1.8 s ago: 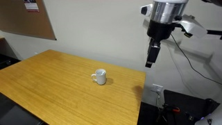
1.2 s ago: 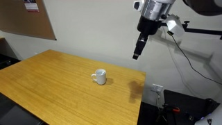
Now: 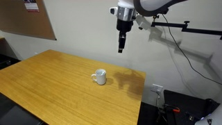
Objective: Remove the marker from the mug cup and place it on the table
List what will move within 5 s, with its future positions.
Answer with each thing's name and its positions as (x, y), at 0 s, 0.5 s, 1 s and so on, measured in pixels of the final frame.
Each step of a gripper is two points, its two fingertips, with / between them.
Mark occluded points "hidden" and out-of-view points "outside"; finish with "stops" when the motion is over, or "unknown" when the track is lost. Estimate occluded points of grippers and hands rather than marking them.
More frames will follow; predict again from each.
gripper: (120, 44)/(120, 52) (115, 46)/(116, 54) (114, 47)/(115, 55) (111, 48)/(111, 56) (107, 50)/(107, 57) (106, 54)/(106, 61) (107, 58)/(106, 64) (107, 62)/(106, 68) (105, 62)/(105, 68) (102, 62)/(101, 69) (102, 62)/(101, 69)

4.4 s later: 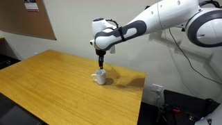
gripper: (102, 62)/(102, 68) (102, 62)/(101, 69) (102, 63)/(102, 70) (101, 64)/(100, 69) (102, 66)/(101, 71) (102, 68)/(102, 72) (101, 69)/(101, 73) (101, 70)/(101, 74) stops

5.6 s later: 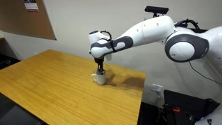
white marker with black cap: (101, 76) (101, 76) (101, 76) (101, 76) (101, 76) (101, 76) (101, 76) (101, 76) (101, 75) (101, 73) (99, 69)
gripper: (102, 71)/(102, 74) (102, 71)/(102, 74) (102, 72)/(102, 72) (102, 71)/(102, 72) (102, 71)/(102, 73) (103, 72)/(102, 74) (103, 73)/(103, 75) (103, 73)/(103, 75) (103, 73)/(103, 74) (103, 70)/(103, 71) (102, 65)/(102, 66)

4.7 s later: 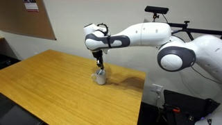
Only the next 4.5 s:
white marker with black cap: (100, 72) (99, 66) (97, 60) (99, 58) (103, 59) (110, 61) (118, 75) (117, 79) (117, 79) (119, 78)
gripper: (102, 68)/(102, 69) (101, 62)/(101, 63) (100, 55)/(99, 57) (101, 54)/(101, 55) (106, 56)/(105, 58) (112, 59)/(111, 60) (117, 59)/(114, 63) (119, 57)/(114, 63) (117, 57)/(112, 64) (115, 58)/(112, 64)

